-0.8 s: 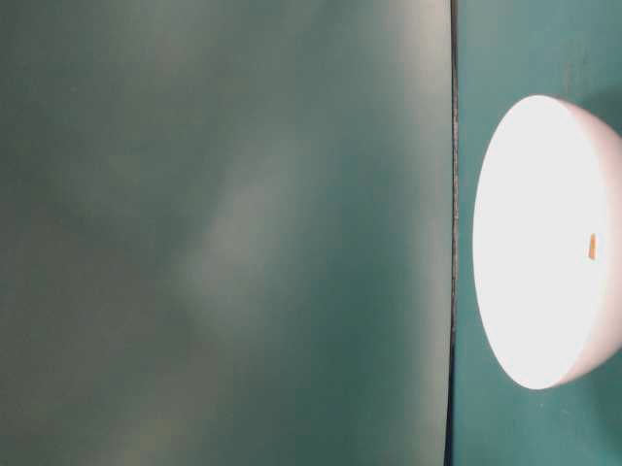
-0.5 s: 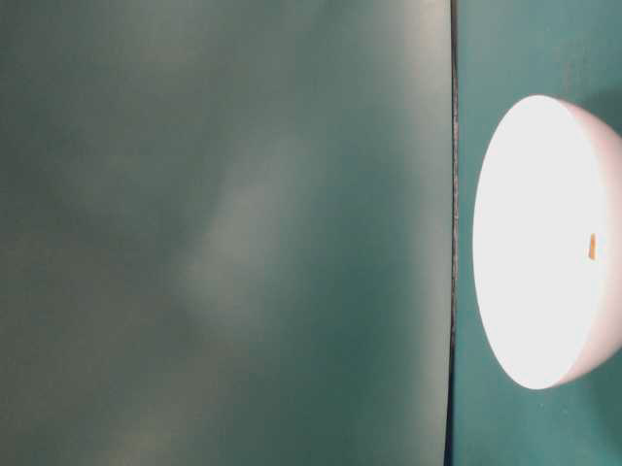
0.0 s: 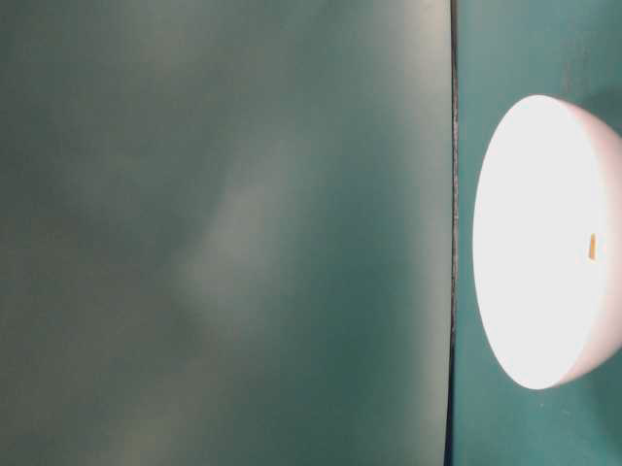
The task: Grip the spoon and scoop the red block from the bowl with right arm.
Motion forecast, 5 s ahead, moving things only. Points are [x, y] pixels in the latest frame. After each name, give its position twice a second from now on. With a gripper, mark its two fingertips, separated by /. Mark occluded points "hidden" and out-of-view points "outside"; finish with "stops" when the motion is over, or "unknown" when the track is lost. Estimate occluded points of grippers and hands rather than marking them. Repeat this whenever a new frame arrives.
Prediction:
pink plastic spoon: hidden hidden hidden hidden hidden [428, 87] [454, 141] [502, 143] [550, 133] [544, 211] [543, 221]
small red block: [601, 247] [601, 247] [601, 247] [601, 247] [601, 247] [601, 247] [601, 247] [602, 252] [604, 257] [573, 311] [564, 309]
white bowl: [552, 242] [552, 242] [552, 242] [552, 242] [552, 242] [552, 242] [552, 242] [552, 242] [552, 242] [551, 257] [552, 255]
robot's right gripper: outside outside outside outside outside outside [357, 55]/[376, 69] [467, 117]/[468, 115] [497, 86]/[490, 87] [512, 173]/[501, 166] [506, 198]/[497, 185]

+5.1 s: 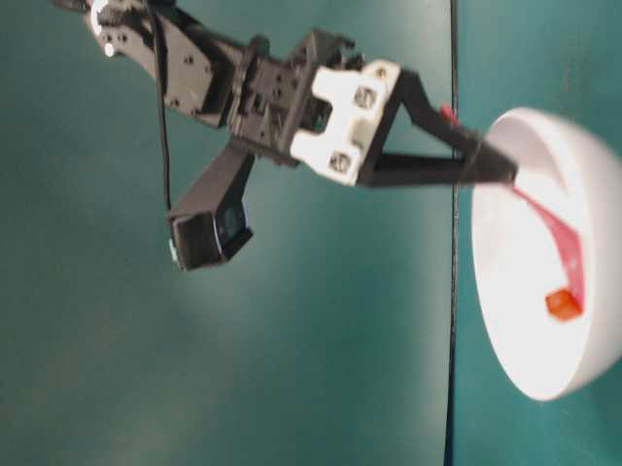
pink plastic spoon: [543, 217] [537, 210] [539, 201] [541, 170] [525, 127] [532, 121] [535, 190] [523, 243] [444, 226] [312, 190] [205, 160]
small red block: [564, 304] [569, 312] [571, 317] hidden hidden hidden [567, 337] [560, 333] [471, 304] [324, 258] [204, 221]
robot's right gripper: [511, 181]/[502, 168] [498, 152]/[491, 139] [487, 174]/[482, 159] [478, 172]/[475, 159] [456, 79]/[456, 79] [470, 78]/[465, 76] [496, 156]/[489, 145] [472, 231]/[467, 212] [445, 171]/[443, 159] [231, 80]/[255, 85] [171, 86]/[202, 92]

